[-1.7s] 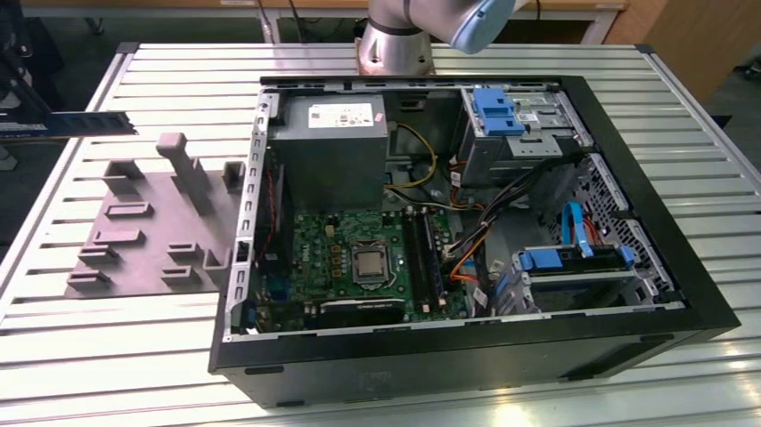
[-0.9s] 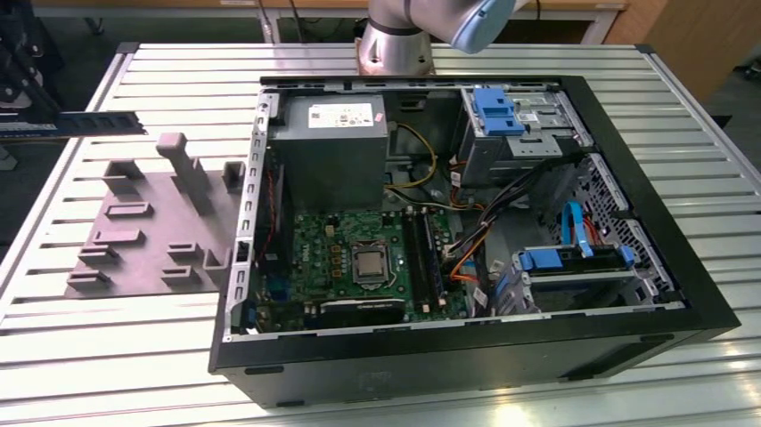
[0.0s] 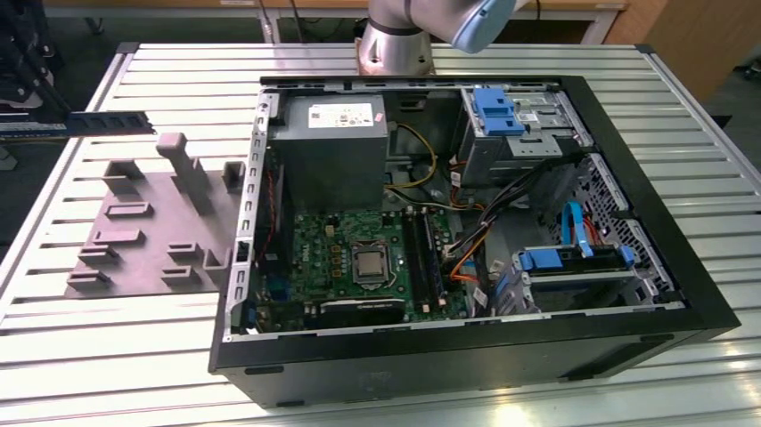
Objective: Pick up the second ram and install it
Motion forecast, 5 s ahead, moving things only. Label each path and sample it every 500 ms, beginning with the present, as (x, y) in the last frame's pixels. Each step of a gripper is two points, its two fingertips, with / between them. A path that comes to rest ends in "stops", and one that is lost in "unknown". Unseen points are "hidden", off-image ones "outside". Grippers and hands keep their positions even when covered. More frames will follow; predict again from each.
dark blue RAM stick: (65, 126) (71, 125) (76, 125) (81, 125) (85, 125) (90, 125) (96, 125) (103, 125) (110, 124) (118, 123) (125, 123)
gripper: (63, 128)/(62, 129) (68, 128)/(67, 129) (72, 128)/(72, 129) (77, 127)/(76, 129) (82, 127)/(81, 129) (87, 127)/(86, 129) (93, 127)/(92, 129) (99, 127)/(99, 128) (106, 127)/(106, 128) (114, 126)/(113, 128) (121, 126)/(121, 128)

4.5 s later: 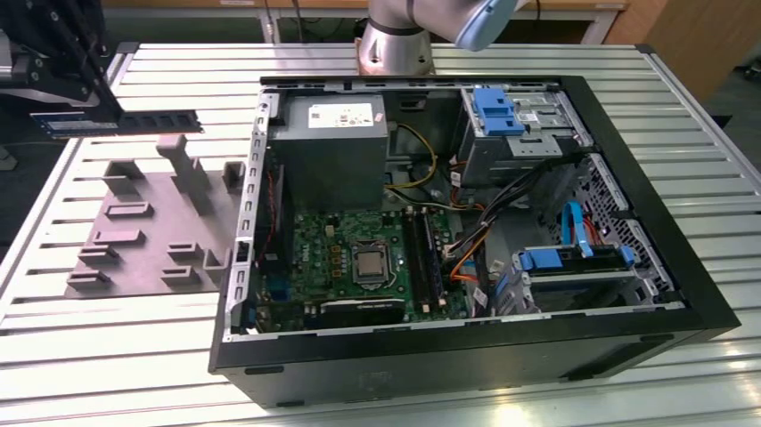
dark blue RAM stick: (118, 123) (125, 123) (132, 123) (140, 123) (147, 122) (155, 122) (164, 122) (172, 122) (180, 122) (189, 122) (197, 121)
gripper: (114, 126)/(113, 128) (121, 126)/(121, 128) (129, 126)/(129, 128) (136, 126)/(136, 127) (143, 126)/(143, 127) (151, 126)/(150, 127) (158, 125)/(158, 127) (166, 125)/(166, 127) (175, 125)/(174, 126) (183, 125)/(182, 126) (191, 124)/(191, 126)

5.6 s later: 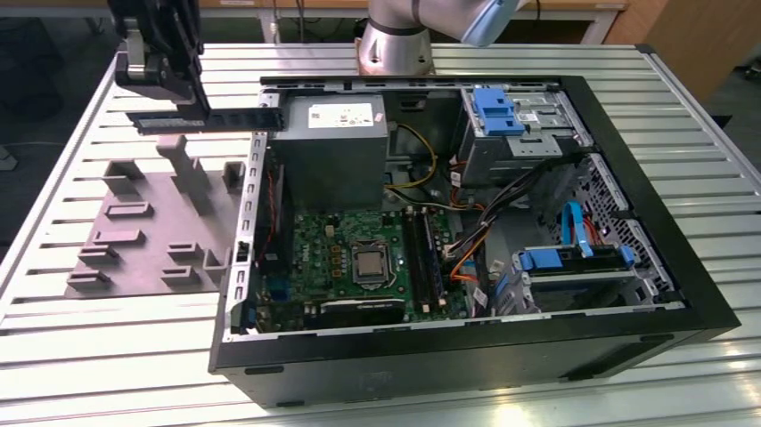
dark blue RAM stick: (207, 121) (215, 121) (224, 121) (232, 121) (240, 120) (248, 120) (256, 120) (264, 119) (272, 119) (280, 119) (289, 119)
gripper: (201, 124)/(200, 126) (209, 124)/(209, 125) (217, 124)/(217, 125) (226, 124)/(225, 125) (234, 123)/(234, 125) (242, 123)/(242, 125) (250, 123)/(250, 124) (258, 123)/(258, 124) (266, 122)/(266, 124) (274, 122)/(273, 124) (281, 122)/(281, 124)

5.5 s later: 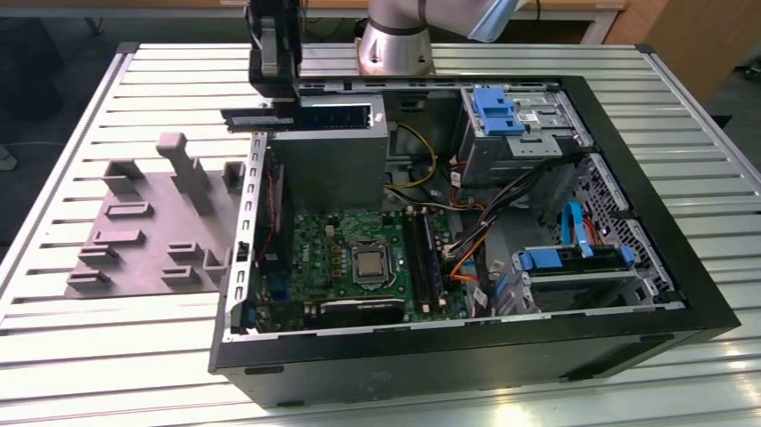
dark blue RAM stick: (297, 119) (305, 119) (308, 119) (309, 119) (313, 120) (317, 122) (322, 123) (326, 125) (331, 127) (336, 129) (340, 130)
gripper: (290, 122)/(290, 123) (299, 122)/(299, 123) (302, 122)/(302, 123) (302, 122)/(302, 124) (305, 123)/(305, 125) (309, 125)/(309, 126) (315, 126)/(315, 127) (320, 127)/(320, 128) (325, 129)/(325, 130) (330, 130)/(330, 132) (335, 132)/(335, 133)

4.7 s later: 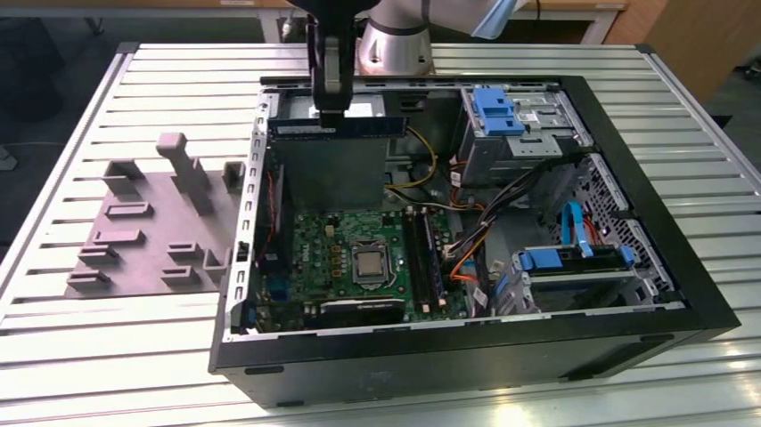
dark blue RAM stick: (338, 129) (342, 131) (346, 132) (350, 134) (353, 135) (357, 136) (360, 138) (364, 139) (366, 141) stops
gripper: (332, 131)/(332, 132) (336, 132)/(336, 134) (340, 134)/(340, 135) (343, 135)/(343, 137) (347, 137)/(347, 139) (351, 139)/(351, 140) (355, 140)/(355, 141) (358, 141)/(358, 143) (361, 143)/(361, 144) (363, 145)/(364, 146) (366, 147)/(366, 148)

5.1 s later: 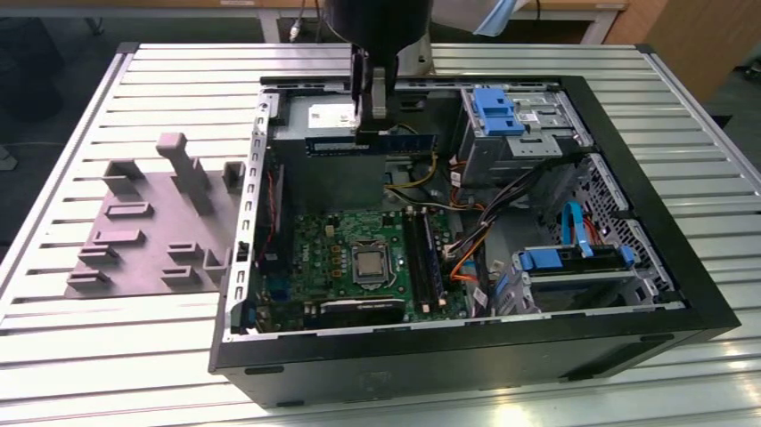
dark blue RAM stick: (371, 145) (373, 147) (375, 149) (377, 152) (378, 154) (379, 156) (380, 158) (381, 161) (381, 163) stops
gripper: (366, 147)/(366, 149) (368, 149)/(368, 151) (370, 151)/(370, 153) (372, 153)/(372, 155) (374, 155)/(374, 157) (375, 158)/(375, 159) (375, 160)/(375, 161) (376, 162)/(376, 163) (376, 165)/(376, 166) stops

